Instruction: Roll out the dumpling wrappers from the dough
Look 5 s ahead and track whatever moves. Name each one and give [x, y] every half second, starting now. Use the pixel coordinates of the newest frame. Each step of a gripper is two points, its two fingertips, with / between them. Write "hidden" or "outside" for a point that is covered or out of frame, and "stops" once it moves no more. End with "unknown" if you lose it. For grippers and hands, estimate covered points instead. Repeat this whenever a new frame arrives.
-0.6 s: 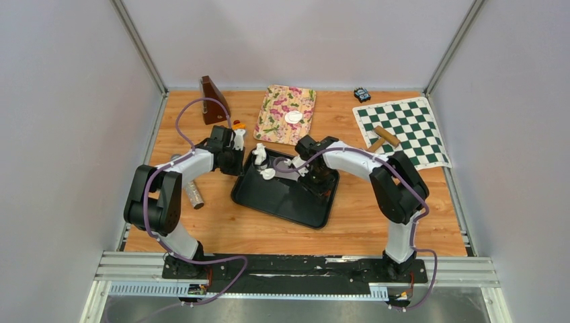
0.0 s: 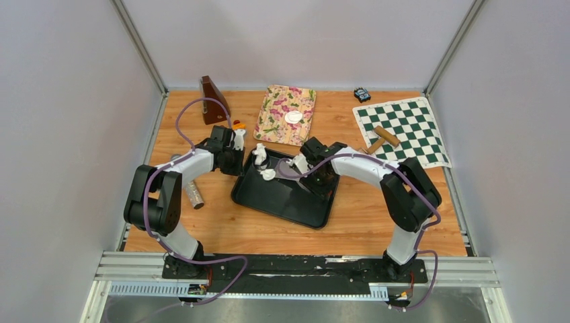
metal spatula with wooden handle: [301, 178] [300, 178] [298, 178] [300, 181] [305, 186] [299, 185] [294, 184] [292, 183] [292, 181] [318, 125] [326, 113]
small white dough wrapper: [268, 174] [267, 176] [265, 176] [264, 174] [265, 175] [265, 175] [264, 174] [261, 176] [259, 178] [287, 118] [297, 112]
robot's left gripper: [243, 174]/[243, 174] [243, 174]/[243, 174] [243, 174]/[243, 174] [243, 174]/[243, 174] [243, 174]/[243, 174] [243, 174]/[243, 174] [243, 174]/[243, 174] [243, 174]/[243, 174] [241, 173]/[245, 174] [237, 167]/[250, 169] [235, 164]/[248, 166]
robot's right gripper: [320, 200]/[323, 196] [316, 198]/[319, 194] [314, 193]/[317, 188] [318, 192]/[321, 187] [327, 205]/[330, 200] [316, 203]/[319, 199] [312, 203]/[315, 199] [308, 202]/[311, 198] [309, 197]/[311, 192] [335, 140]/[338, 136] [341, 131]/[344, 127]

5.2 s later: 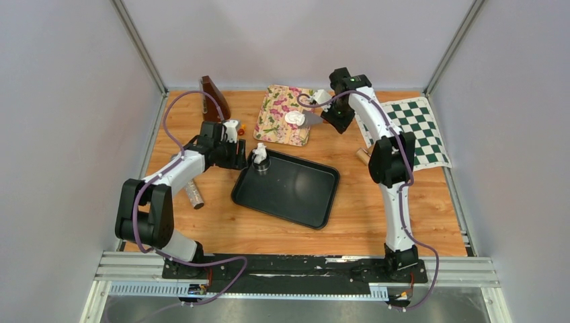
metal spatula with wooden handle: [326, 118] [326, 116] [320, 120] [320, 118] [319, 118] [319, 119] [338, 139] [359, 160] [372, 190] [371, 200] [370, 201]
small white dough wrapper: [297, 119] [295, 118] [290, 120] [291, 119] [289, 124] [286, 130] stops
robot's left gripper: [235, 163]/[247, 165] [236, 163]/[248, 165] [236, 163]/[248, 165] [237, 163]/[249, 165] [237, 164]/[249, 165] [237, 163]/[249, 165] [232, 161]/[251, 164] [220, 137]/[237, 146] [213, 155]/[231, 169] [209, 160]/[228, 175] [192, 158]/[216, 173]
robot's right gripper: [342, 132]/[345, 128] [348, 129]/[351, 125] [337, 134]/[339, 130] [339, 131]/[342, 126] [346, 135]/[347, 131] [349, 131]/[350, 129] [342, 114]/[344, 111] [369, 196]/[370, 195] [383, 230]/[385, 229] [386, 228]/[394, 225] [412, 180]/[446, 169]

